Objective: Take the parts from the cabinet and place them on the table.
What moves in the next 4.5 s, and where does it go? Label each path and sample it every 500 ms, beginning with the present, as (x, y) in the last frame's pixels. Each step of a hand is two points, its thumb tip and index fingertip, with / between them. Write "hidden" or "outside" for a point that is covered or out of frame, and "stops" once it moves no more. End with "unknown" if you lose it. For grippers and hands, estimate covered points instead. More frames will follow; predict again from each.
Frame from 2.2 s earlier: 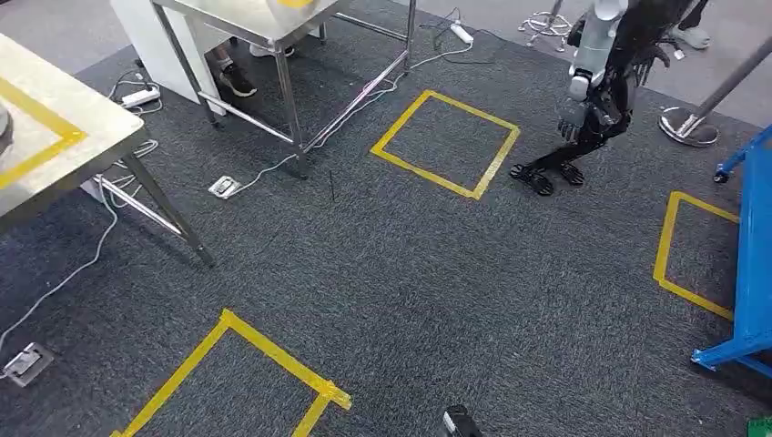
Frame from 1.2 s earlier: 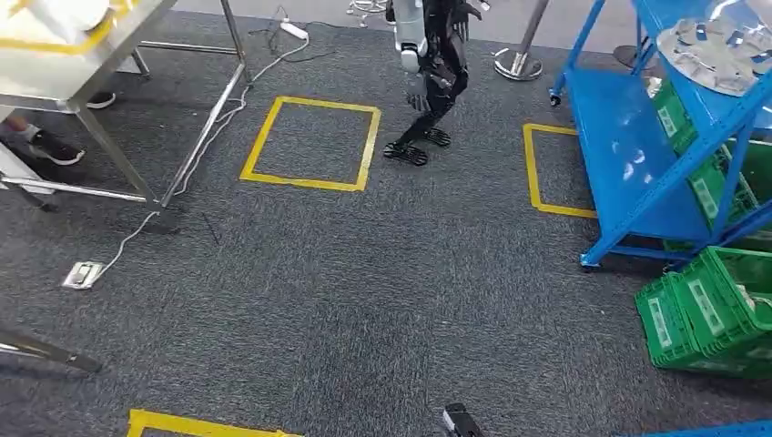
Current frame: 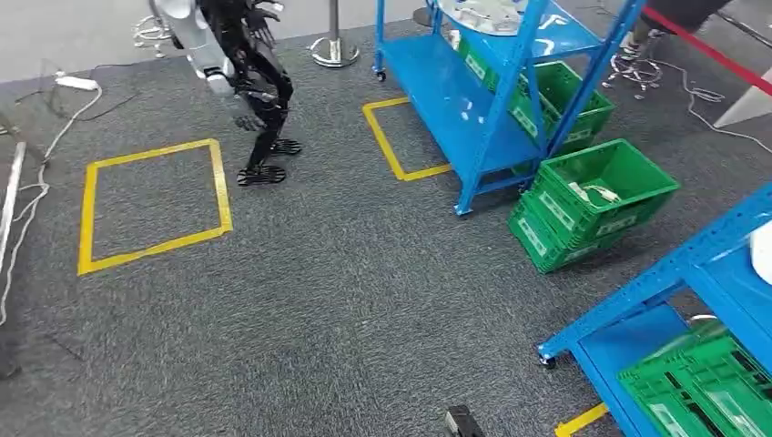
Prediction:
right robot hand: (474, 433)/(454, 409) (475, 434)/(455, 410) (477, 434)/(456, 411) (476, 434)/(454, 410) (475, 433)/(453, 410) (474, 434)/(452, 411) (473, 434)/(450, 411) (472, 434)/(449, 409) (467, 434)/(445, 413) (462, 435)/(441, 419)

